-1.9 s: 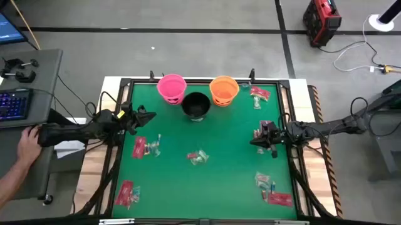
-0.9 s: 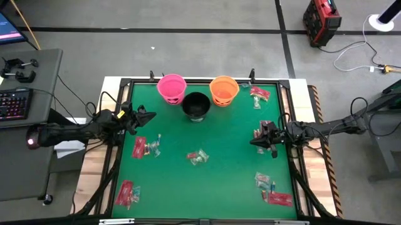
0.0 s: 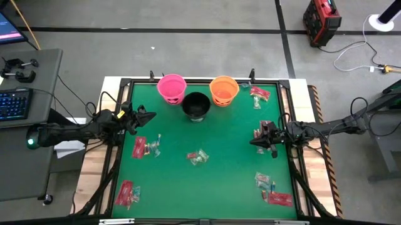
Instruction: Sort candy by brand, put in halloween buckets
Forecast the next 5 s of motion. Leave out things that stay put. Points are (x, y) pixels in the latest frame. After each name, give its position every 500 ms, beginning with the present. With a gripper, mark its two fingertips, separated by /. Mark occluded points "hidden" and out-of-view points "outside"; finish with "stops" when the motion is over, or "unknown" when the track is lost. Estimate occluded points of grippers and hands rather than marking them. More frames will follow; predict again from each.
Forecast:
red wrapped candy: (259, 133) (259, 133) (259, 133) (259, 133) hidden hidden hidden hidden hidden hidden (206, 104)
robot's right gripper: (250, 143)/(250, 143) (250, 143)/(250, 143) (250, 143)/(250, 143) (250, 142)/(250, 142) (253, 127)/(252, 127) (250, 128)/(257, 124) (258, 136)/(267, 134) (257, 134)/(266, 132) (256, 136)/(261, 134) (260, 130)/(261, 129) (213, 110)/(214, 109)

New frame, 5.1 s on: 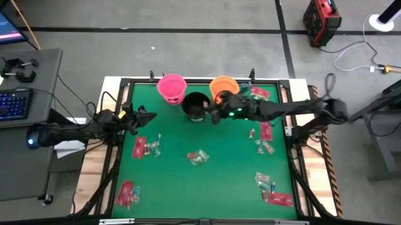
red wrapped candy: (206, 104) hidden (198, 112) (198, 114) (199, 114) (199, 114) (199, 114) hidden (198, 114) stops
orange-red wrapped candy: (252, 133) (252, 133) (252, 133) (252, 133) hidden hidden (206, 102) hidden (189, 110) stops
robot's right gripper: (205, 108)/(205, 108) (194, 106)/(197, 103) (220, 111)/(227, 104) (251, 128)/(260, 129) (248, 133)/(256, 134) (248, 132)/(249, 132) (211, 105)/(212, 105) (194, 106)/(197, 104) (211, 135)/(214, 127) (265, 191)/(272, 184) (273, 189)/(282, 186)

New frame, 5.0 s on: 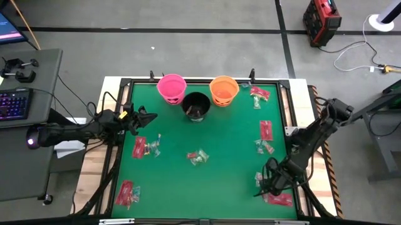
blue wrapped candy: hidden hidden hidden hidden hidden hidden hidden hidden (250, 157) hidden (195, 109)
robot's right gripper: (273, 189)/(282, 186) (272, 186)/(280, 185) (274, 186)/(277, 185) (268, 180)/(268, 179) (271, 186)/(274, 185) (272, 187)/(279, 184) (274, 190)/(280, 186) (274, 182)/(275, 181) (229, 149)/(230, 148) (200, 104)/(201, 103) (200, 102)/(207, 96)

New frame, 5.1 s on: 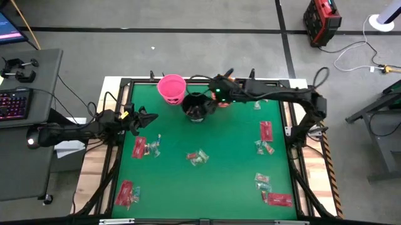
yellow wrapped candy: hidden hidden hidden (261, 96) hidden hidden hidden hidden hidden (199, 97) hidden
robot's right gripper: (208, 100)/(215, 94) (252, 104)/(262, 105) (257, 95)/(266, 97) (261, 96)/(270, 94) (259, 100)/(265, 98) (260, 102)/(264, 101) (267, 97)/(268, 97) (222, 97)/(222, 97) (200, 101)/(203, 100) (195, 108)/(199, 102) (198, 128)/(199, 122)

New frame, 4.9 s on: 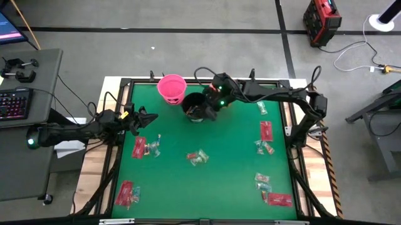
robot's left gripper: (158, 116)/(158, 116) (158, 116)/(158, 116) (158, 116)/(158, 116) (156, 110)/(156, 110) (168, 124)/(168, 127) (167, 140)/(168, 143) (168, 132)/(169, 136) (165, 123)/(166, 127) (157, 109)/(158, 113) stops
robot's right gripper: (196, 119)/(198, 113) (196, 144)/(196, 134) (208, 152)/(210, 144) (246, 169)/(247, 158) (256, 176)/(261, 169) (264, 201)/(273, 194) (260, 201)/(266, 196) (263, 193)/(264, 193) (208, 128)/(209, 128) (198, 101)/(200, 100) (191, 102)/(199, 97)

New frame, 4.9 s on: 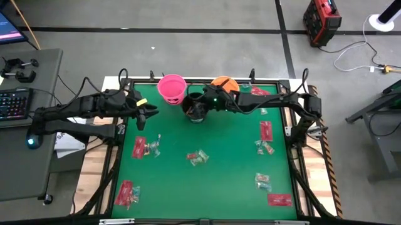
blue wrapped candy: (159, 139) (159, 139) hidden hidden hidden hidden hidden hidden (197, 112) stops
robot's left gripper: (157, 108)/(158, 111) (155, 125)/(157, 129) (154, 131)/(159, 136) (155, 136)/(161, 140) (157, 138)/(163, 142) (163, 135)/(164, 136) (191, 110)/(191, 110) (198, 98)/(200, 101) (176, 125)/(180, 130) (131, 185)/(135, 190) (126, 200)/(131, 205)
robot's right gripper: (193, 102)/(200, 98) (209, 112)/(216, 102) (240, 126)/(249, 119) (242, 133)/(251, 127) (241, 132)/(251, 126) (241, 132)/(251, 126) (239, 131)/(249, 125) stops

